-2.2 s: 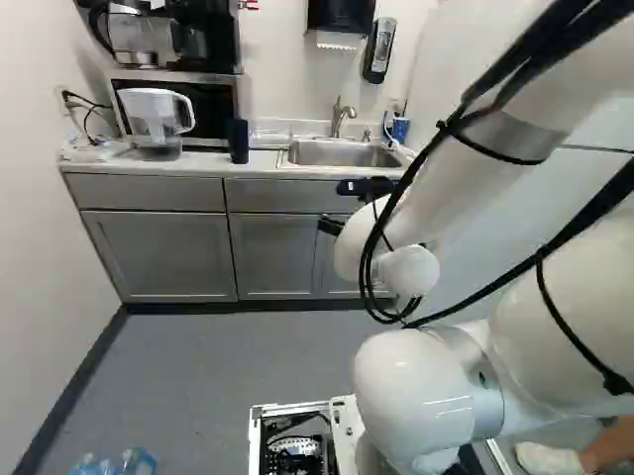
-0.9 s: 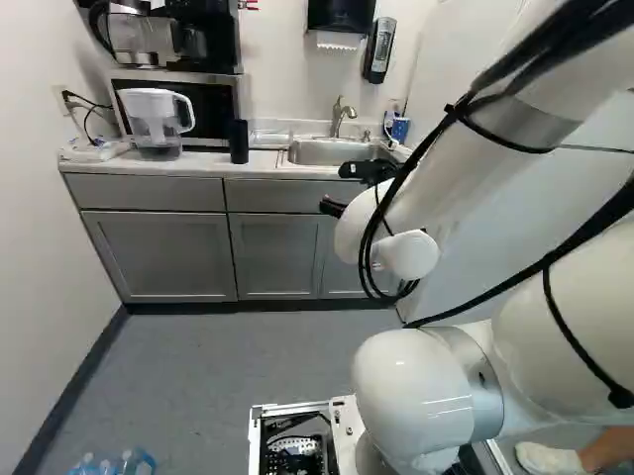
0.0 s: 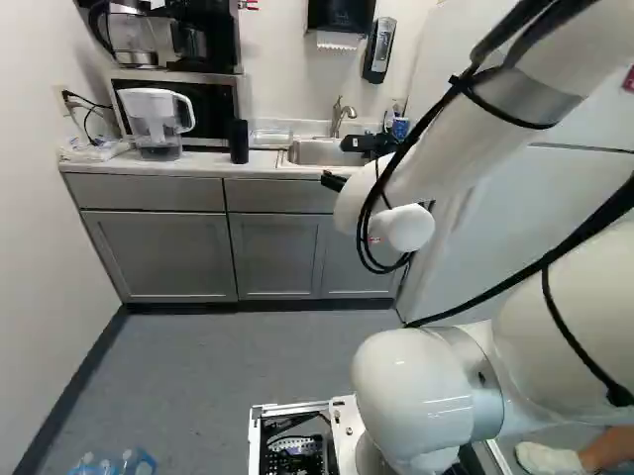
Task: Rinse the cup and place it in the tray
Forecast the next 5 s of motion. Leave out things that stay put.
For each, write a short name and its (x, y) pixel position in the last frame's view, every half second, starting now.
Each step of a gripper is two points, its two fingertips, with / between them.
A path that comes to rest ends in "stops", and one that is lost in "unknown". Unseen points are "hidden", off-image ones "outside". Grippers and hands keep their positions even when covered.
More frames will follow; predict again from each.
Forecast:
black robot gripper: (326, 173)/(369, 174) (326, 159)/(369, 160) (326, 145)/(370, 146) (326, 133)/(371, 134) (326, 123)/(371, 124) (325, 115)/(371, 116) (325, 108)/(371, 109) (325, 102)/(371, 103) (325, 94)/(371, 95) (325, 86)/(372, 88) (326, 82)/(372, 84)

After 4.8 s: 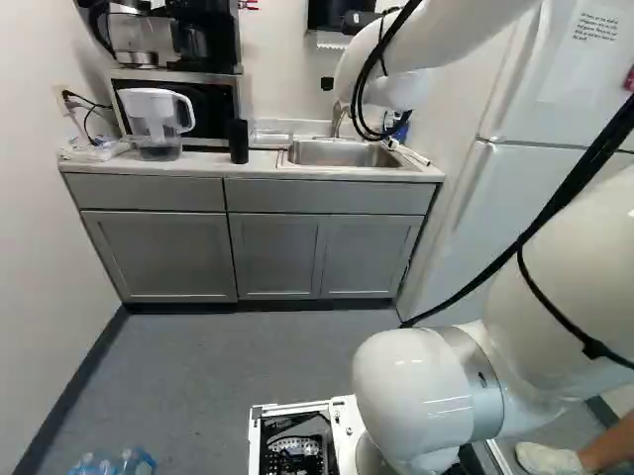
dark blue cup: (239, 142) (239, 142) (239, 142) (239, 142) (239, 142) (230, 143) (222, 145) (224, 147) (209, 151) (191, 158) (184, 163)

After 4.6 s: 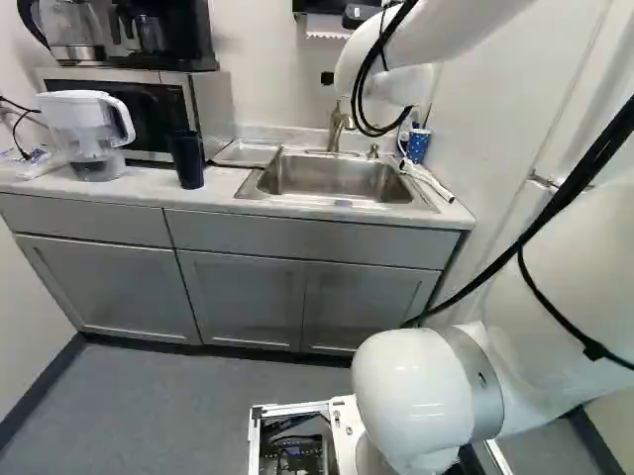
dark blue cup: (187, 160) (183, 164) (179, 168) (174, 171) stops
black robot gripper: (326, 78)/(372, 80) (326, 78)/(372, 80) (326, 78)/(372, 80) (326, 78)/(372, 80) (322, 85)/(366, 87) (318, 93)/(360, 94) (313, 99)/(354, 100) (308, 104)/(348, 105) (305, 107)/(343, 107) (301, 106)/(338, 106) (298, 103)/(335, 103)

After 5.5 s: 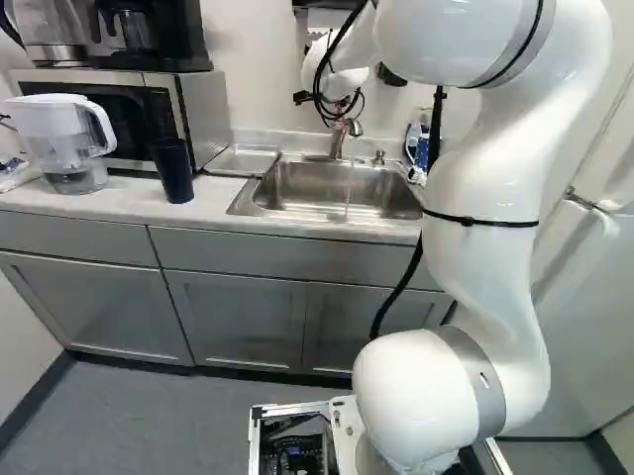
black robot gripper: (298, 102)/(335, 103) (300, 103)/(338, 104) (309, 106)/(349, 107) (320, 110)/(361, 111) (328, 122)/(373, 124) (333, 143)/(380, 145) (335, 163)/(382, 165) (325, 163)/(372, 164) (316, 162)/(363, 162) (298, 163)/(345, 161) (280, 164)/(327, 160)

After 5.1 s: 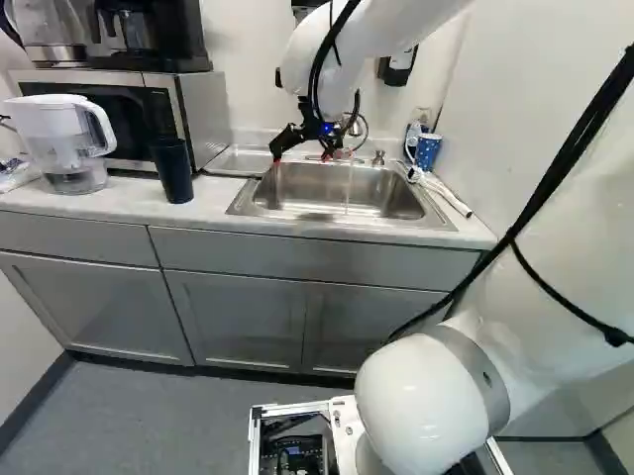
black robot gripper: (276, 164)/(324, 160) (259, 165)/(306, 159) (241, 166)/(288, 159) (221, 168)/(270, 159) (201, 172)/(251, 159) (180, 175)/(232, 160) (165, 176)/(219, 161) (154, 176)/(208, 161) (144, 175)/(198, 161) (136, 172)/(191, 161) (135, 169)/(191, 160)

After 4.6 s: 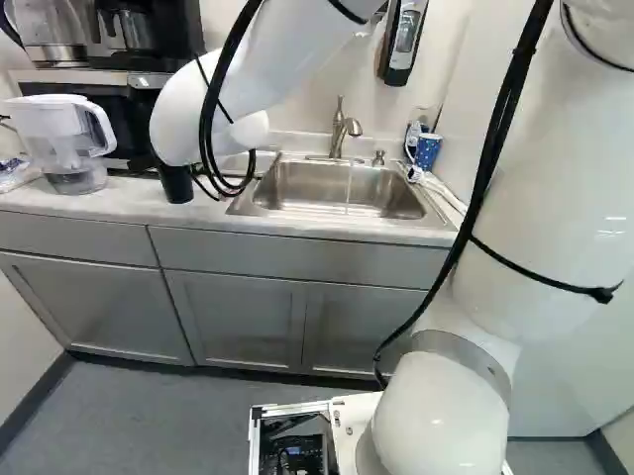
dark blue cup: (174, 171) (174, 171) (174, 171) (174, 171) (173, 171) (172, 171) (172, 170) (183, 162) (193, 154) (210, 146) (231, 139)
black robot gripper: (135, 171)/(190, 160) (136, 169)/(191, 159) (137, 168)/(192, 160) (138, 170)/(193, 163) (143, 172)/(192, 166) (150, 174)/(190, 169) (158, 175)/(191, 170) (168, 167)/(202, 163) (179, 159)/(213, 156) (197, 150)/(231, 147) (219, 140)/(252, 139)

